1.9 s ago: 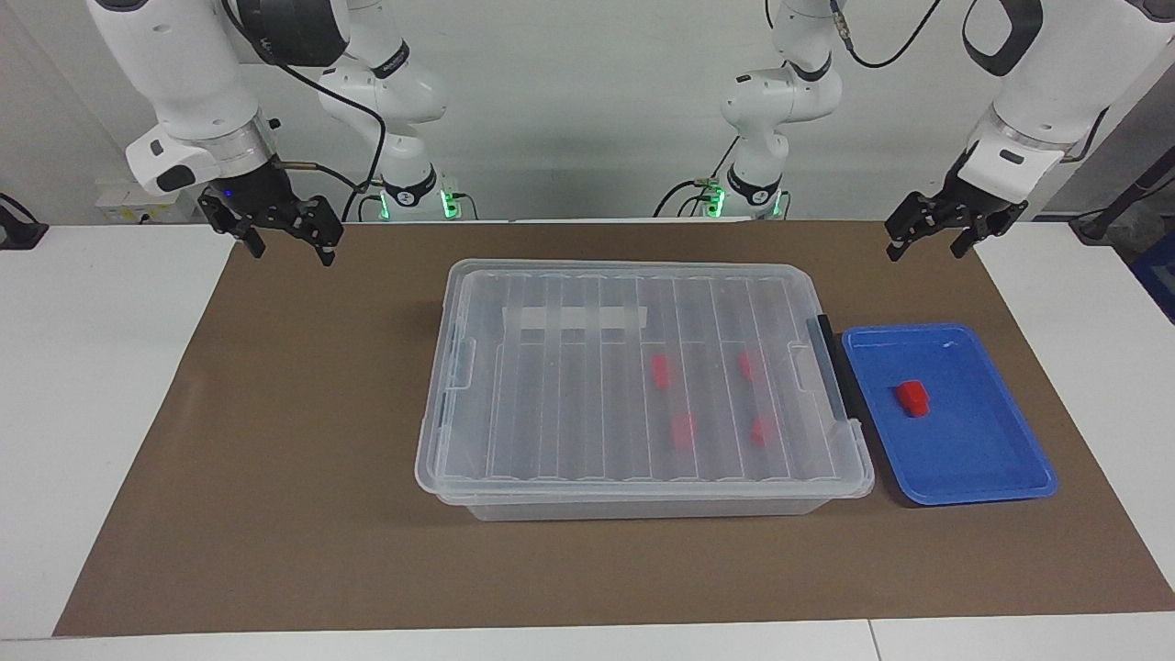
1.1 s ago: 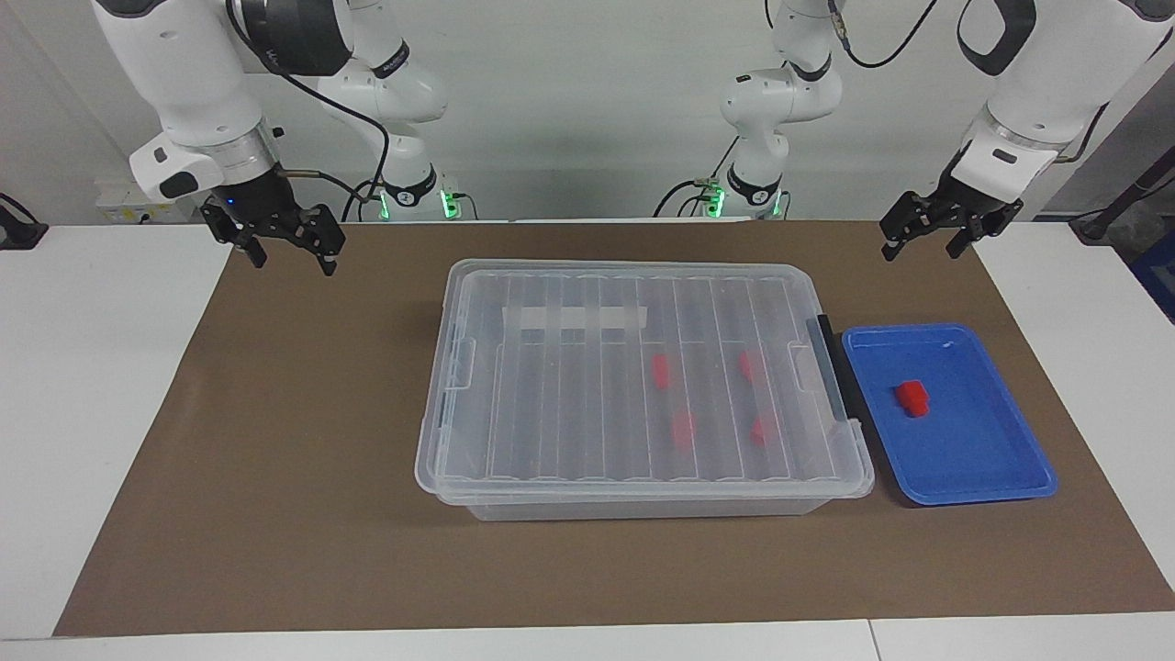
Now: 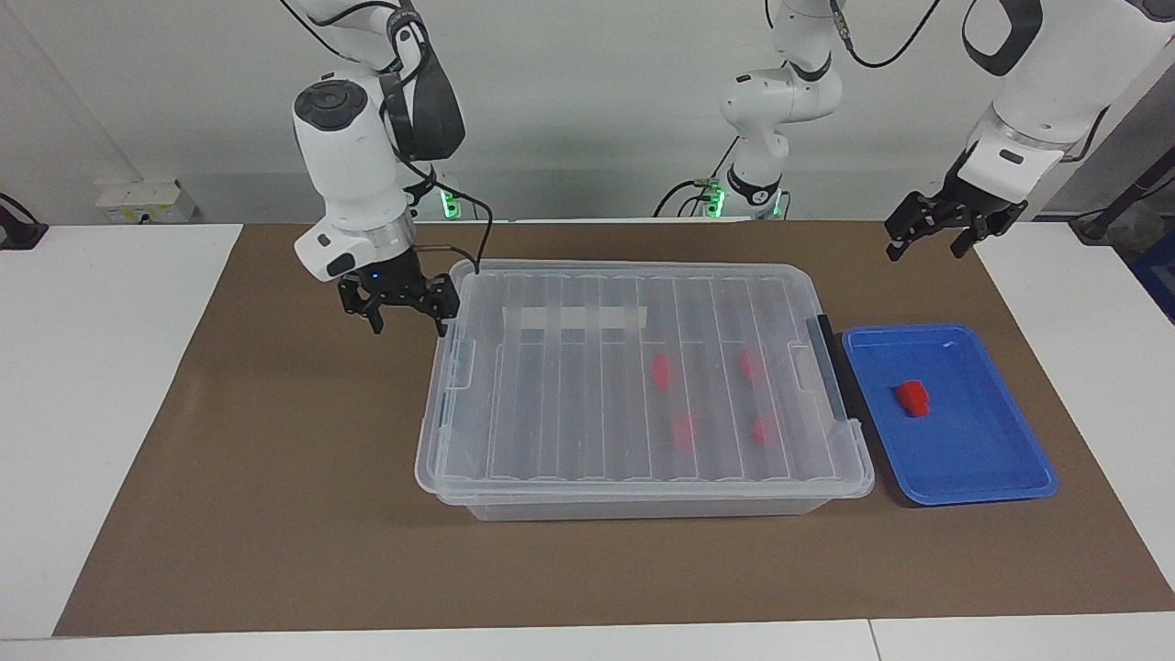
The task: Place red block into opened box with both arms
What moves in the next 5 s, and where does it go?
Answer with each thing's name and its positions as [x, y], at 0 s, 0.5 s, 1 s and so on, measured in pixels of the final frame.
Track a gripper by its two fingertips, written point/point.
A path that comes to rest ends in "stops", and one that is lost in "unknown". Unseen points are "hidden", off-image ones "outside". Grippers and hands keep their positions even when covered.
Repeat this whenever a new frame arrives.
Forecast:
clear plastic lid: [637, 375] [637, 375] [635, 375] [593, 375] [540, 374] [504, 373] [481, 371] stops
robot's left gripper: [897, 255]/[957, 251] [897, 255]/[957, 251] [897, 255]/[957, 250] [897, 255]/[957, 250] [917, 266]/[976, 259] [962, 348]/[1016, 340] [921, 403]/[973, 397] [910, 399]/[959, 393] [906, 401]/[950, 395] [915, 403]/[932, 400] [926, 389]/[942, 385]
robot's right gripper: [381, 329]/[440, 332] [405, 334]/[463, 335] [397, 336]/[454, 335] [350, 346]/[409, 340] [300, 352]/[360, 340] [268, 356]/[329, 336] [246, 356]/[306, 333] [251, 341]/[313, 325] [299, 299]/[361, 301] [277, 259]/[341, 267] [262, 245]/[328, 254]

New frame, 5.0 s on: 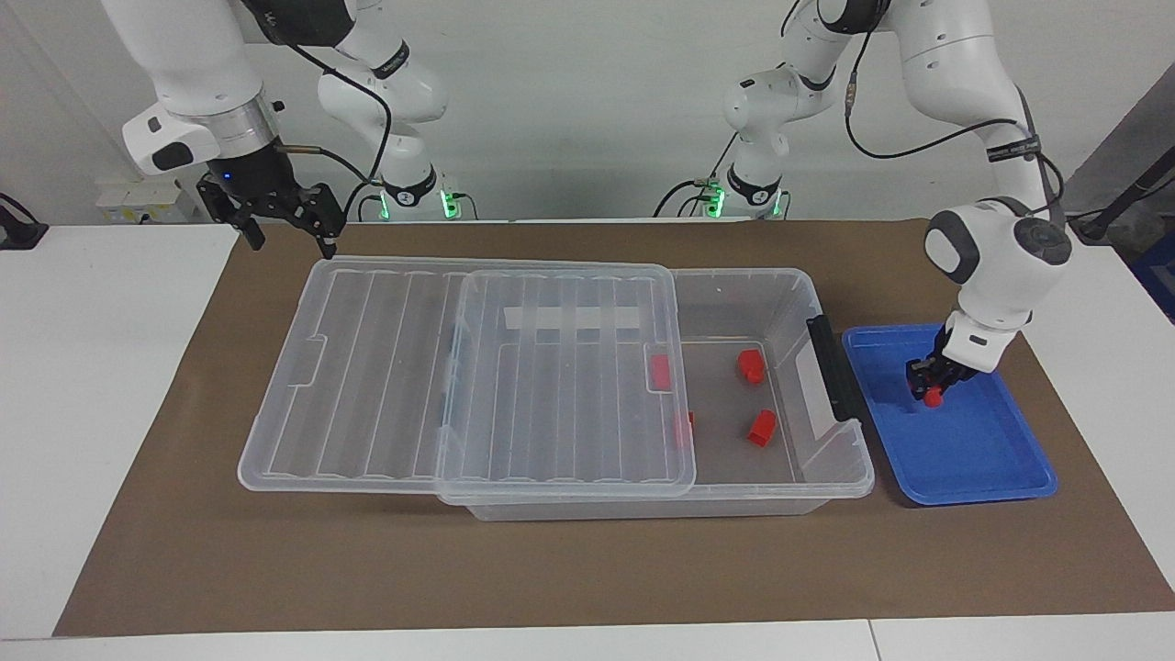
red block: [929, 391] [884, 318] [817, 340] [769, 364] [744, 389] [739, 398] [737, 397] [732, 398] [725, 396] stops
robot's left gripper: [922, 394]/[939, 390] [883, 320]/[899, 313] [787, 351]/[802, 342] [756, 371]/[772, 363] [725, 405]/[740, 396] [731, 410]/[746, 401] [728, 407]/[743, 399] [724, 408]/[739, 400] [716, 407]/[731, 399] [710, 407]/[737, 392] [714, 393]/[742, 376]
robot's right gripper: [262, 244]/[328, 253] [252, 243]/[317, 254] [248, 243]/[313, 254] [249, 243]/[313, 254] [250, 244]/[314, 255] [252, 245]/[316, 256] [253, 245]/[316, 257] [252, 246]/[316, 257] [252, 248]/[316, 260] [255, 253]/[313, 263] [262, 294]/[267, 295]

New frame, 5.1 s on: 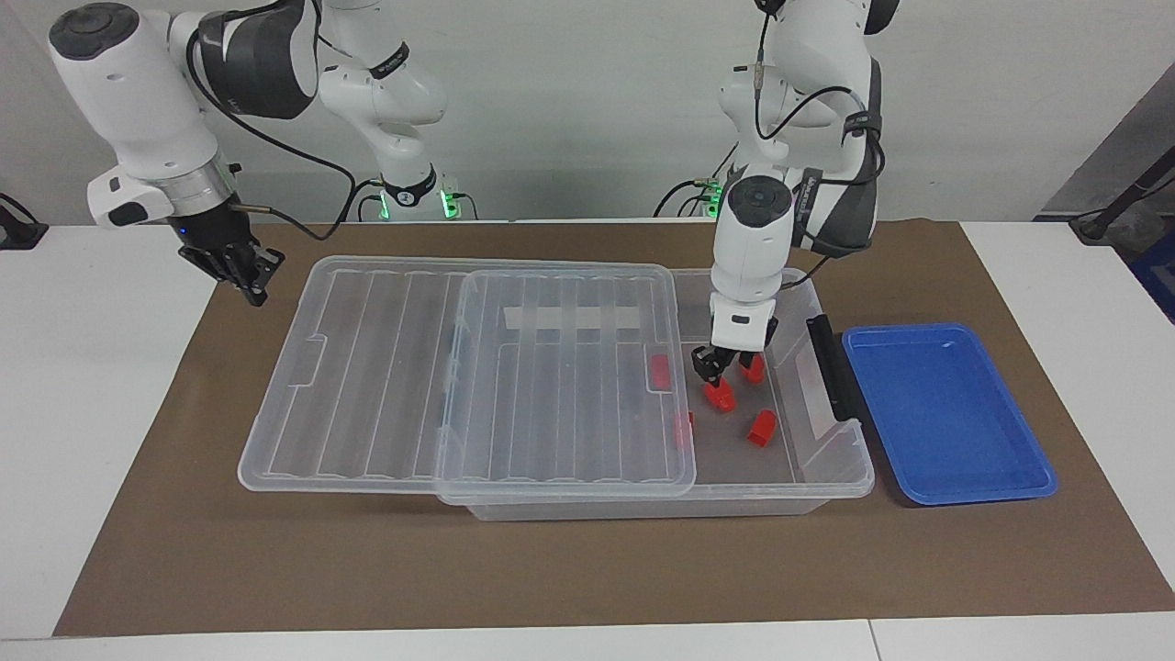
clear plastic lid: [477, 371] [477, 371] [477, 371] [495, 372] [541, 373] [588, 373] [621, 374] [635, 375] stops
robot's left gripper: [719, 384]/[748, 366] [837, 326]/[872, 308] [904, 282]/[963, 266] [924, 282]/[980, 264] [913, 263]/[969, 248] [914, 249]/[972, 236] [897, 249]/[956, 237] [902, 249]/[960, 237] stops
robot's right gripper: [258, 301]/[258, 301] [238, 335]/[238, 335] [253, 366]/[253, 367] [284, 369]/[284, 369] [331, 369]/[331, 369] [381, 364]/[382, 364] [419, 357]/[419, 357] [427, 355]/[427, 355] stops

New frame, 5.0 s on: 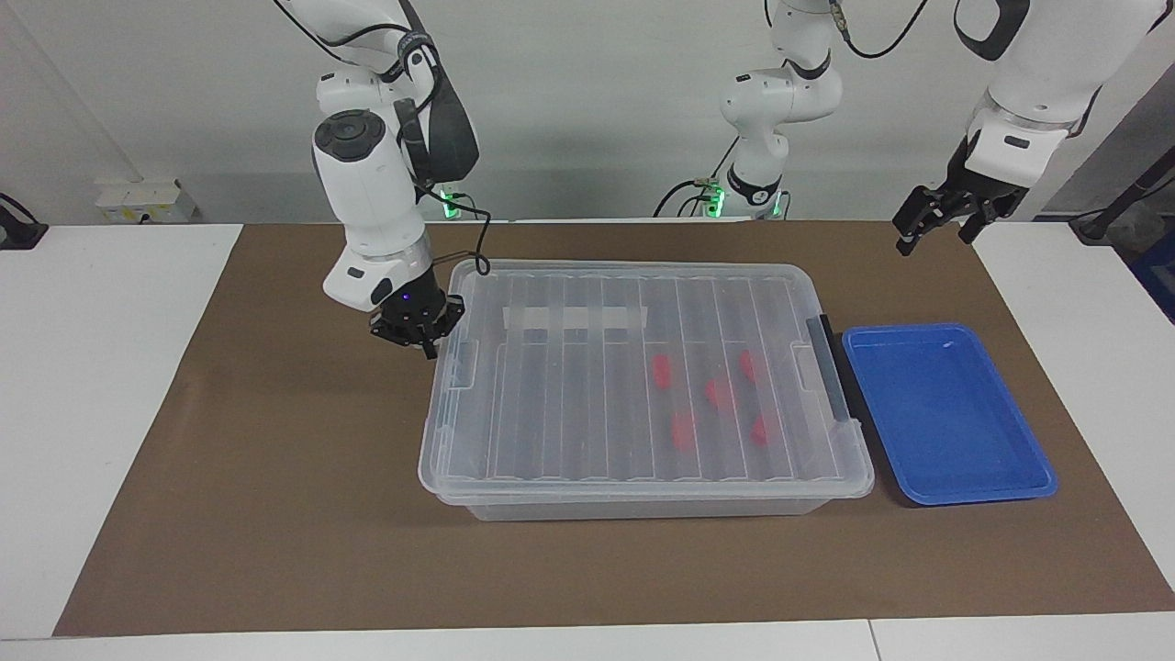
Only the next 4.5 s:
robot's right gripper: [431, 354]/[432, 354] [416, 340]/[417, 339] [326, 321]/[340, 322] [253, 272]/[313, 281] [236, 242]/[303, 252] [252, 247]/[317, 259] [262, 244]/[325, 256] [268, 240]/[331, 252] stops

